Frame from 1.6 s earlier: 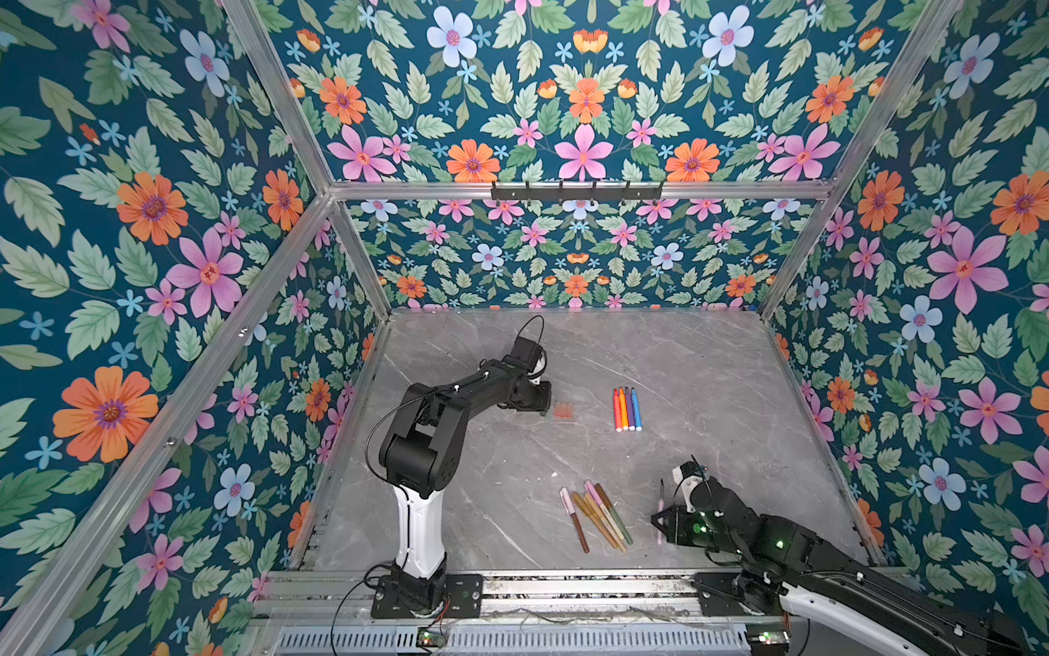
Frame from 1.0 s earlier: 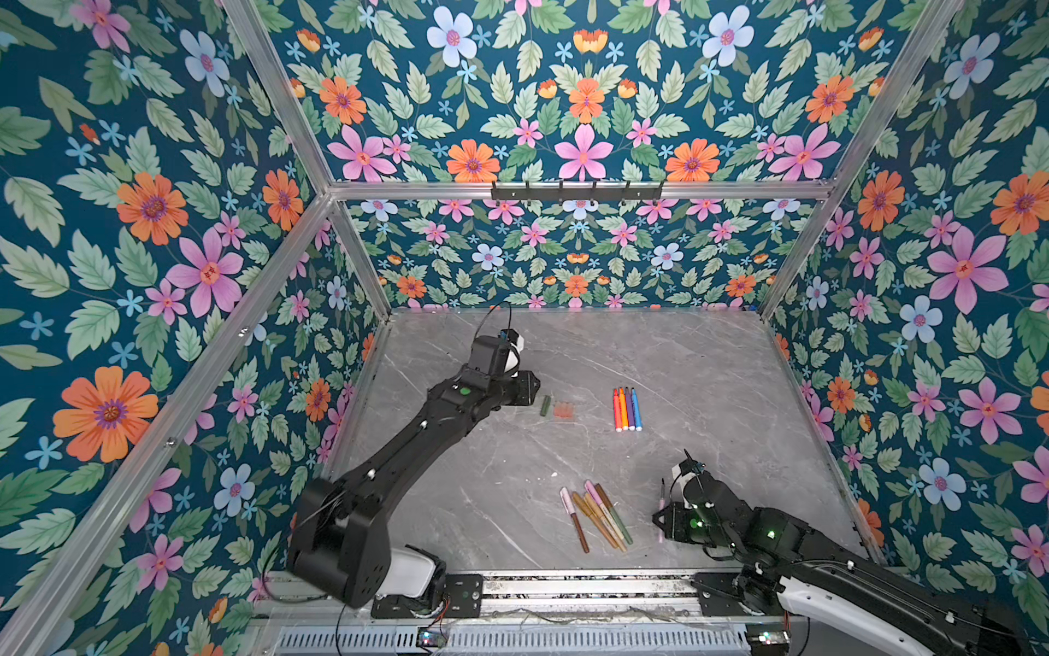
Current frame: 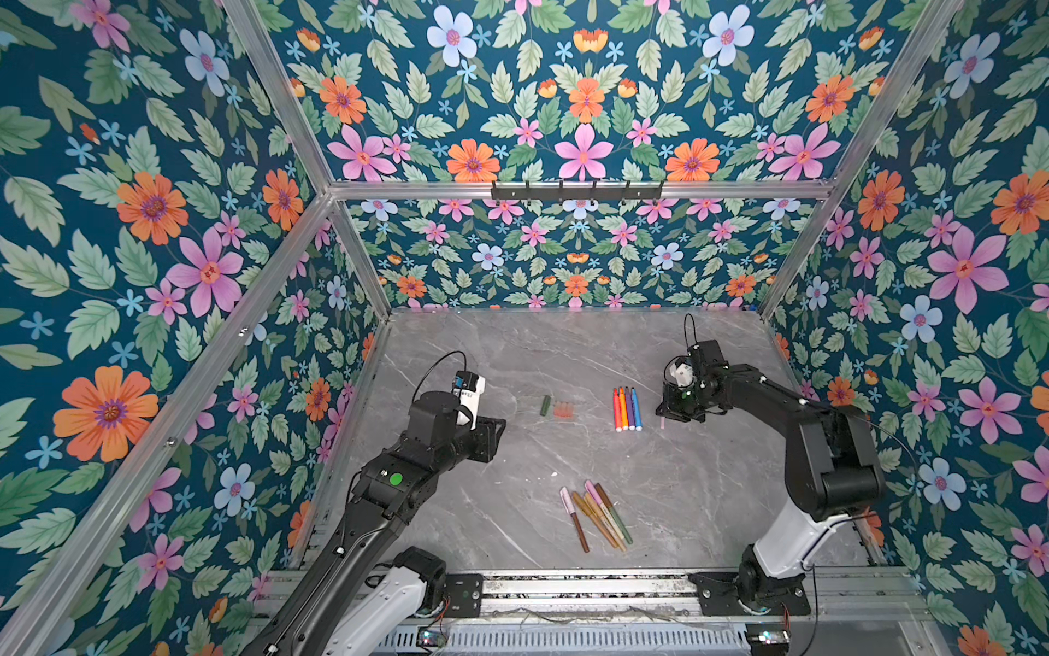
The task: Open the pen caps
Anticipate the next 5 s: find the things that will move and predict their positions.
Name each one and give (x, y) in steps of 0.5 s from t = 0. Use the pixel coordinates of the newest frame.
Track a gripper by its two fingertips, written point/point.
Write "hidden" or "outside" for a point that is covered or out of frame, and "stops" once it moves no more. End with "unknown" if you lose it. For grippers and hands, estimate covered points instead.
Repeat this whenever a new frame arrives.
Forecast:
light green pen: (615, 513) (615, 513) (615, 513) (615, 513) (615, 513) (615, 513) (615, 513) (619, 494) (623, 475) (596, 465) (597, 470)
brown pen cap: (603, 495) (603, 495) (603, 495) (603, 495) (603, 495) (603, 495) (603, 495) (610, 474) (617, 452) (591, 445) (592, 449)
robot's left gripper: (488, 422)/(506, 425) (489, 422)/(506, 425) (487, 422)/(504, 424) (479, 419)/(496, 421) (483, 421)/(500, 423) (486, 422)/(503, 424) (486, 424)/(503, 426) (485, 423)/(503, 425) (504, 422)/(520, 420) (579, 424)/(593, 419) (570, 428)/(587, 423)
robot's right gripper: (660, 412)/(662, 413) (648, 411)/(656, 414) (648, 407)/(662, 413) (620, 466)/(635, 465) (640, 521)/(653, 520) (624, 527)/(638, 525) (616, 525)/(627, 523) (622, 524)/(630, 524) (626, 488)/(628, 488) (590, 474)/(591, 474) (597, 485)/(598, 486)

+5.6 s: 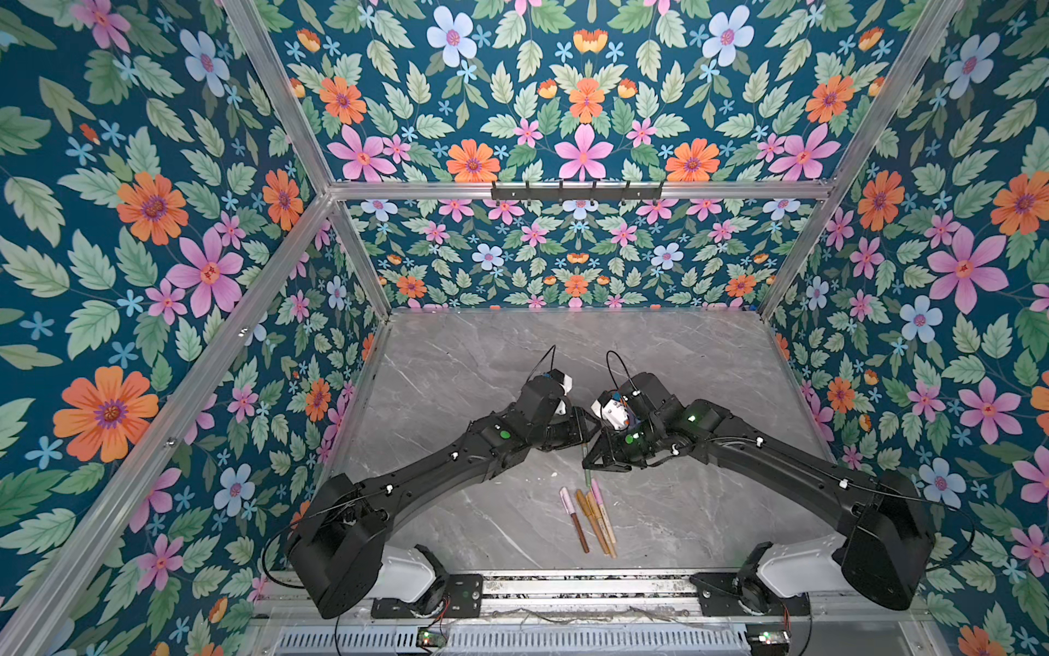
light green pen: (587, 458) (584, 452) (584, 450) (585, 452) (585, 453) (586, 457) (593, 469) (619, 467) stops
brown pen cap: (585, 436) (582, 432) (580, 430) (582, 430) (582, 431) (581, 425) (557, 385) (534, 399) stops
robot's left gripper: (589, 429)/(600, 426) (587, 428)/(591, 427) (583, 427)/(586, 425) (581, 422)/(588, 418) (579, 421)/(587, 415) (585, 418)/(587, 417) (551, 364)/(553, 362) (531, 395)/(533, 395) (537, 397)/(539, 396) stops
robot's right gripper: (585, 464)/(586, 465) (580, 459)/(589, 460) (579, 460)/(587, 461) (581, 463)/(582, 463) (583, 465)/(584, 465) (584, 465)/(586, 465) (586, 491)/(587, 491) (619, 477)/(621, 477) (624, 487)/(625, 487) stops

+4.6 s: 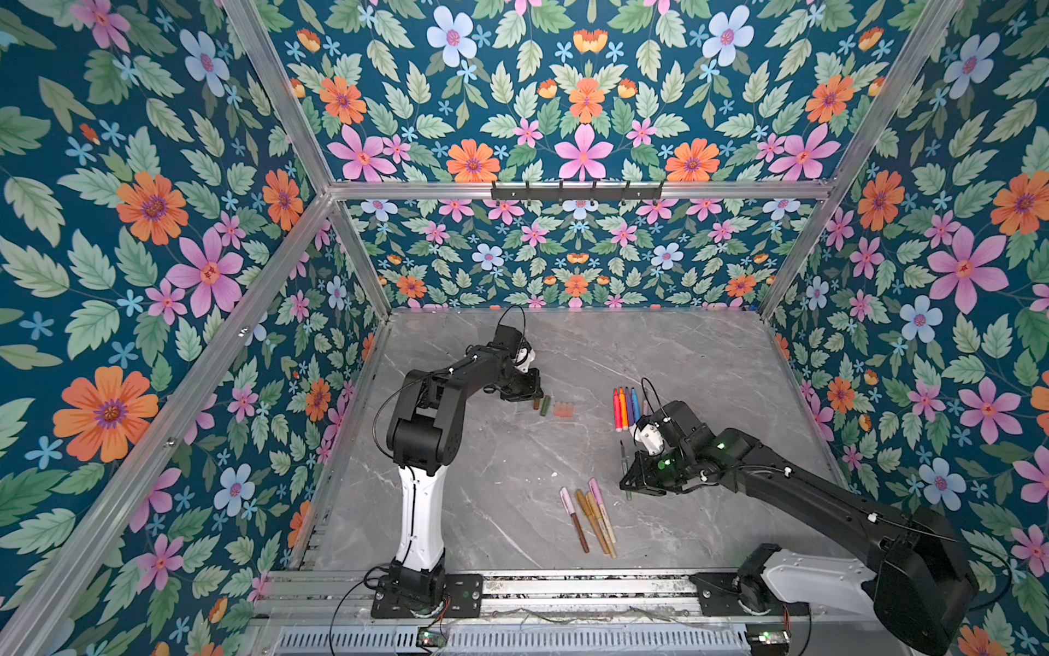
light green pen: (624, 469) (624, 469) (628, 461) (638, 440) (648, 420) (656, 408) (654, 408) stops
robot's left gripper: (538, 396)/(542, 395) (538, 399)/(542, 398) (538, 400)/(545, 398) (539, 399)/(547, 397) (525, 375)/(535, 373) (505, 398)/(515, 396) (497, 434)/(509, 432) stops
robot's right gripper: (622, 486)/(623, 486) (622, 486)/(623, 486) (622, 486)/(624, 487) (622, 486)/(623, 486) (636, 445)/(638, 446) (652, 412)/(654, 412) (652, 412)/(654, 413) (652, 409)/(666, 414) (660, 410)/(662, 412) (654, 409)/(655, 410) (651, 407)/(654, 409)

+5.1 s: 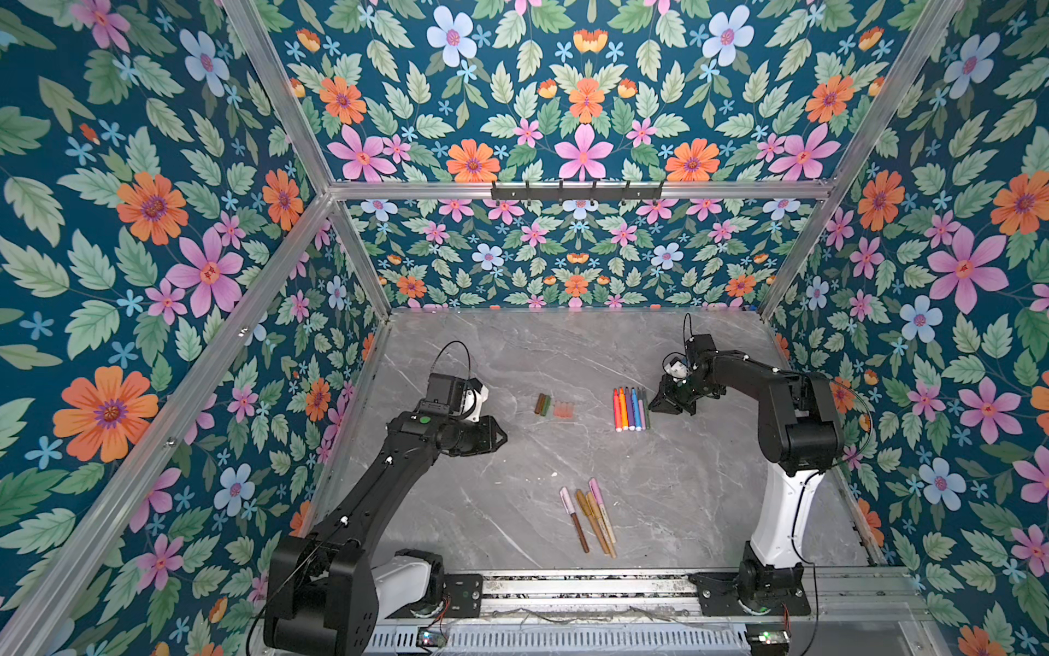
cream pen: (603, 513) (603, 513) (603, 513) (603, 513) (603, 513) (603, 513) (606, 499) (609, 485) (603, 471) (595, 458) (590, 448)
pink pen cap: (597, 492) (597, 492) (597, 492) (597, 492) (597, 492) (597, 492) (598, 477) (600, 462) (594, 449) (588, 436) (584, 427)
robot's left gripper: (496, 441)/(507, 439) (496, 441)/(507, 439) (495, 441)/(506, 440) (486, 432)/(499, 430) (485, 433)/(498, 431) (485, 434)/(498, 431) (485, 434)/(498, 432) (489, 433)/(504, 431) (557, 427)/(570, 422) (579, 422)/(592, 417) (591, 424)/(593, 423)
robot's right gripper: (651, 407)/(653, 409) (652, 408)/(654, 409) (654, 414)/(656, 415) (622, 519)/(626, 518) (610, 529)/(616, 527) (613, 527)/(618, 526) (616, 508)/(619, 507) (617, 502)/(619, 502) (611, 470)/(613, 469) (596, 466)/(598, 466) (593, 465)/(595, 465)

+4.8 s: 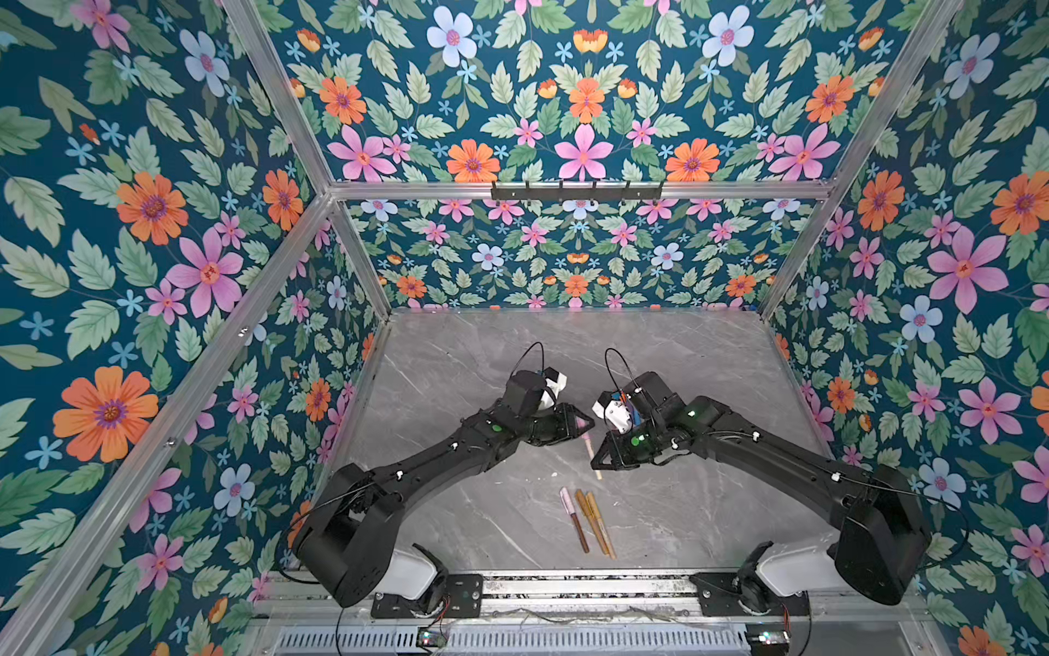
cream pen: (590, 449) (590, 447) (594, 458) (607, 479) (613, 482) (612, 481) (611, 481) (611, 481) (611, 481) (619, 461) (650, 418)
pink pen cap: (584, 428) (585, 425) (576, 406) (549, 384) (524, 397) (526, 402) (529, 402) stops
robot's left gripper: (584, 426)/(593, 423) (591, 422)/(594, 421) (580, 414)/(583, 412) (548, 377)/(551, 376) (525, 397)/(528, 397) (529, 402)/(531, 402) (531, 399)/(535, 399) (531, 398)/(538, 397) (531, 396)/(538, 396) (531, 389)/(537, 389) (496, 405)/(504, 405)
robot's right gripper: (593, 465)/(595, 465) (591, 462)/(597, 461) (586, 458)/(588, 458) (608, 487)/(610, 488) (613, 492)/(615, 492) (612, 490)/(613, 490) (612, 490)/(613, 490) (612, 490)/(613, 490) (612, 490)/(613, 490) (615, 481)/(616, 481) (663, 415)/(664, 416)

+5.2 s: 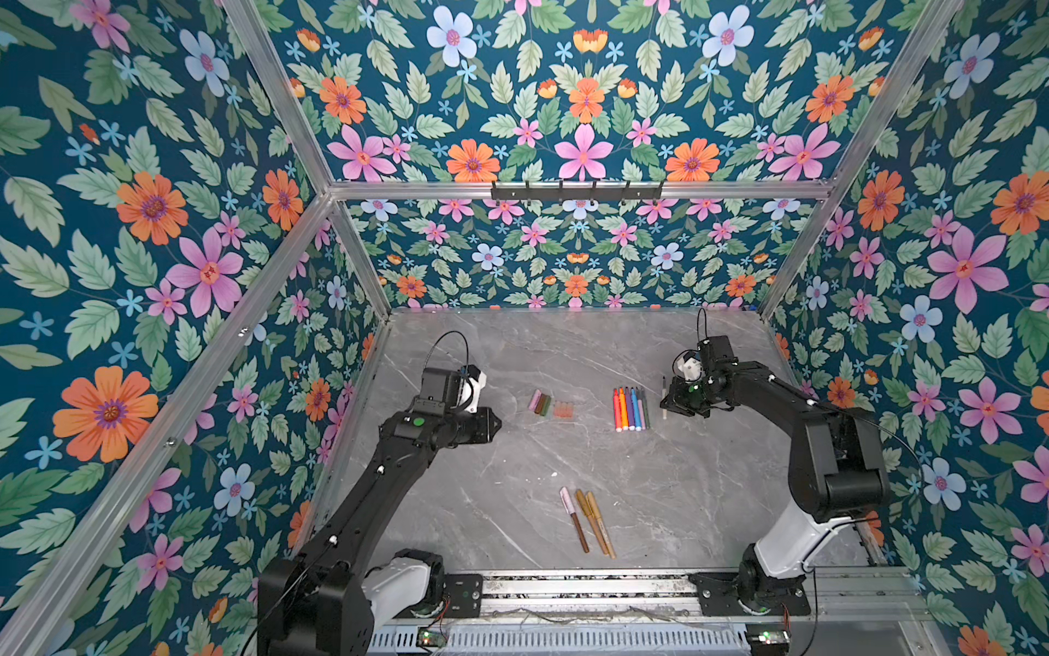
brown pen with pink cap: (575, 520) (575, 520) (575, 520) (575, 520) (575, 520) (575, 520) (575, 520) (579, 518) (585, 511) (592, 482) (591, 471)
ochre pen: (592, 522) (592, 522) (592, 522) (592, 522) (592, 522) (592, 522) (592, 522) (591, 522) (592, 517) (598, 488) (597, 476)
tan pen: (600, 523) (600, 523) (600, 523) (600, 523) (600, 523) (600, 523) (600, 523) (598, 524) (598, 520) (604, 492) (605, 479)
robot's right gripper: (663, 405)/(664, 406) (656, 415)/(657, 415) (651, 412)/(658, 415) (656, 412)/(662, 415) (616, 499)/(624, 496) (610, 538)/(619, 534) (578, 537)/(615, 525) (576, 534)/(603, 525) (591, 521)/(604, 517) (597, 485)/(610, 481) (596, 477)/(616, 472)

